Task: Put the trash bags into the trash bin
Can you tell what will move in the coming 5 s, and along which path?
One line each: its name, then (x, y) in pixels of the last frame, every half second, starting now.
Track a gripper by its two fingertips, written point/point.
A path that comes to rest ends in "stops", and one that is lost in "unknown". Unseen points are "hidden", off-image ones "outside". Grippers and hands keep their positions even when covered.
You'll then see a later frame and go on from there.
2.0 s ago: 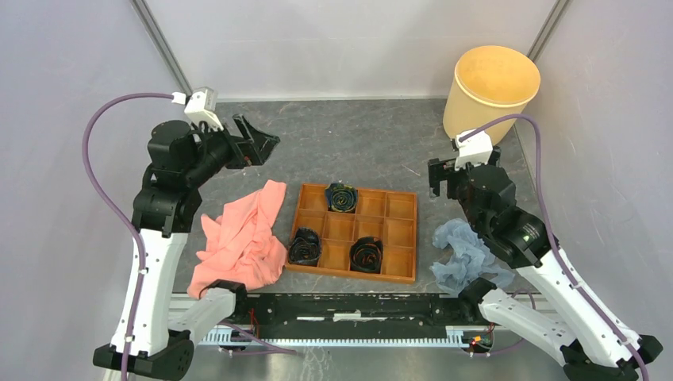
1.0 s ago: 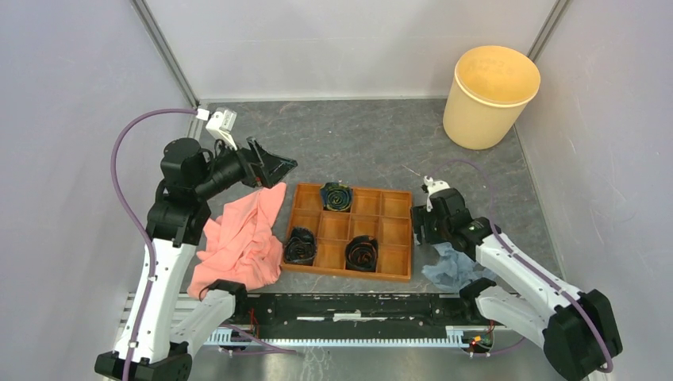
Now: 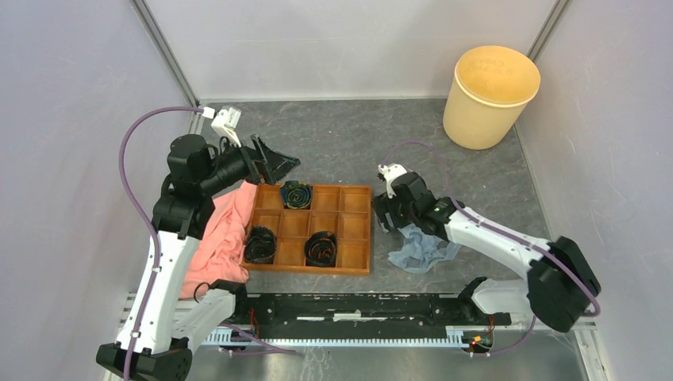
translucent blue trash bag: (424, 245) (424, 241) (424, 235) (418, 223) (386, 190) (360, 175) (352, 187) (361, 166) (357, 170) (353, 185) (349, 193)
robot's left gripper: (278, 157)/(298, 160) (315, 176)/(331, 181) (382, 254)/(401, 268) (400, 241)/(400, 241) (362, 177)/(362, 177) (354, 172)/(354, 172) (357, 167)/(357, 167) (321, 144)/(321, 144) (308, 147)/(308, 147) (318, 160)/(318, 160) (312, 169)/(312, 169)
robot's right gripper: (380, 222)/(402, 210) (417, 208)/(446, 198) (438, 194)/(470, 189) (437, 202)/(468, 197) (417, 194)/(446, 187) (386, 198)/(406, 185) (373, 202)/(388, 189) (422, 190)/(422, 190) (421, 199)/(439, 192) (398, 223)/(421, 207) (408, 189)/(433, 189)

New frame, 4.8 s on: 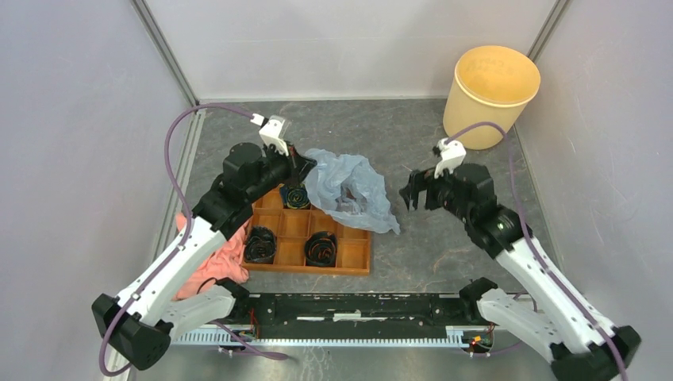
translucent blue trash bag: (350, 190) (348, 196) (347, 197) (347, 197) (353, 193) (363, 184) (380, 132) (389, 98) (390, 103) (389, 115) (379, 81)
robot's left gripper: (316, 161)/(316, 161) (309, 176)/(309, 176) (310, 175)/(310, 175) (312, 177)/(312, 177) (311, 179)/(311, 179) (313, 182)/(313, 182) (340, 109)/(340, 109) (323, 137)/(323, 137) (332, 34)/(332, 34) (329, 167)/(329, 167) (305, 67)/(305, 67)
robot's right gripper: (401, 190)/(429, 182) (397, 225)/(414, 227) (391, 223)/(405, 230) (388, 217)/(402, 231) (377, 219)/(389, 230) (403, 194)/(403, 194) (442, 92)/(442, 92) (426, 150)/(426, 150) (487, 34)/(487, 34) (417, 180)/(417, 180) (489, 73)/(489, 73)

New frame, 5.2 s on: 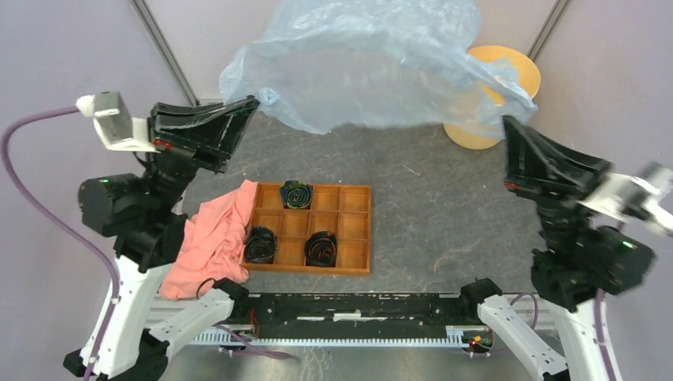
translucent blue trash bag: (376, 65) (376, 103) (387, 84) (392, 104) (368, 154) (384, 179) (393, 197) (384, 200) (376, 202) (375, 203) (368, 203)
yellow trash bin: (490, 97) (490, 97) (490, 97) (490, 97) (490, 97) (490, 97) (490, 97) (490, 97) (490, 97) (485, 98) (463, 112)
robot's left gripper: (267, 93)/(267, 93) (335, 167)/(335, 167) (299, 111)/(299, 111) (336, 121)/(336, 121) (315, 167)/(315, 167) (326, 172)/(326, 172) (322, 179)/(322, 179) (323, 173)/(323, 173) (323, 172)/(323, 172) (319, 171)/(319, 171) (313, 170)/(313, 170)
robot's right gripper: (501, 108)/(501, 108) (419, 174)/(419, 174) (455, 138)/(455, 138) (441, 125)/(441, 125) (434, 153)/(434, 153) (437, 160)/(452, 154) (504, 111)/(551, 111) (476, 89)/(509, 97) (520, 88)/(542, 109) (507, 100)/(515, 112) (509, 138)/(509, 138)

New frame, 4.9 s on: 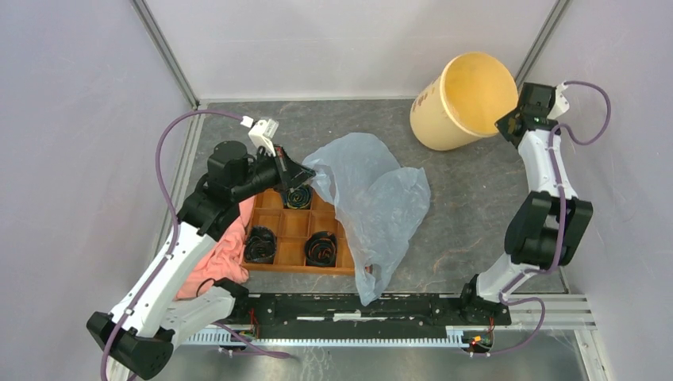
translucent blue trash bag: (371, 204) (357, 201) (325, 190) (291, 189) (296, 173) (311, 150) (323, 150) (311, 162) (300, 157) (305, 148) (309, 140)
yellow trash bin: (464, 101) (461, 157) (438, 193) (431, 202) stops
robot's left gripper: (314, 172)/(314, 172) (307, 161)/(307, 161) (286, 133)/(286, 133) (292, 84)/(292, 84) (293, 84)/(293, 84) (289, 58)/(289, 58) (304, 48)/(304, 48) (294, 50)/(294, 50) (295, 48)/(295, 48) (292, 47)/(292, 47) (289, 43)/(289, 43)
robot's right gripper: (506, 129)/(506, 129) (519, 167)/(519, 167) (483, 187)/(483, 187) (461, 189)/(481, 186) (450, 179)/(485, 169) (410, 138)/(443, 119) (307, 144)/(332, 113) (306, 133)/(341, 109) (280, 146)/(316, 125) (300, 137)/(339, 118) (282, 141)/(315, 128)

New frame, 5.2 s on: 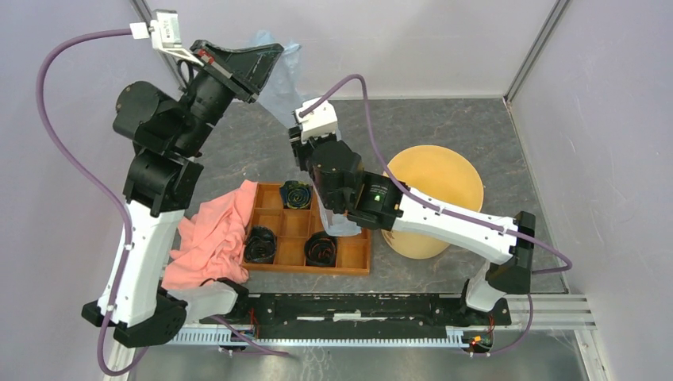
translucent blue trash bag: (310, 137) (326, 110) (364, 103) (455, 149) (466, 194) (472, 200) (435, 160) (447, 164) (459, 167) (457, 176) (458, 188)
robot's left gripper: (280, 44)/(280, 44) (288, 72)/(288, 72) (372, 168)/(372, 168) (363, 177)/(359, 214) (343, 158)/(358, 182) (336, 174)/(351, 197) (357, 188)/(373, 204) (370, 176)/(390, 187) (421, 201)/(434, 209) (392, 194)/(412, 209) (406, 174)/(427, 189)
robot's right gripper: (298, 130)/(312, 125) (337, 99)/(337, 99) (370, 66)/(370, 66) (498, 113)/(498, 113) (473, 145)/(473, 145) (497, 157)/(497, 157) (485, 136)/(485, 136) (513, 142)/(513, 142) (497, 137)/(497, 137) (474, 147)/(474, 147) (483, 147)/(483, 147)

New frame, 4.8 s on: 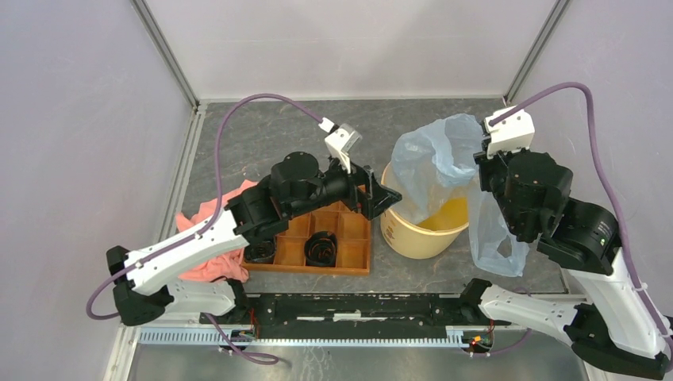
translucent blue trash bag: (454, 184) (463, 194) (445, 202) (440, 204) (438, 208) (433, 209) (429, 211) (426, 210) (420, 199) (423, 198) (431, 202)
robot's left gripper: (378, 177)/(401, 194) (423, 191)/(441, 203) (372, 189)/(394, 208) (368, 184)/(386, 196) (383, 183)/(400, 188) (382, 182)/(385, 183) (366, 190)/(366, 190) (352, 187)/(352, 187) (348, 172)/(348, 172) (337, 166)/(343, 168) (332, 157)/(360, 172)
robot's right gripper: (485, 147)/(485, 147) (474, 151)/(474, 151) (452, 171)/(452, 171) (438, 177)/(438, 177) (432, 183)/(432, 183) (423, 186)/(426, 184) (435, 199)/(463, 183) (443, 199)/(463, 189) (474, 157)/(478, 156) (458, 167)/(487, 158) (463, 181)/(498, 172)

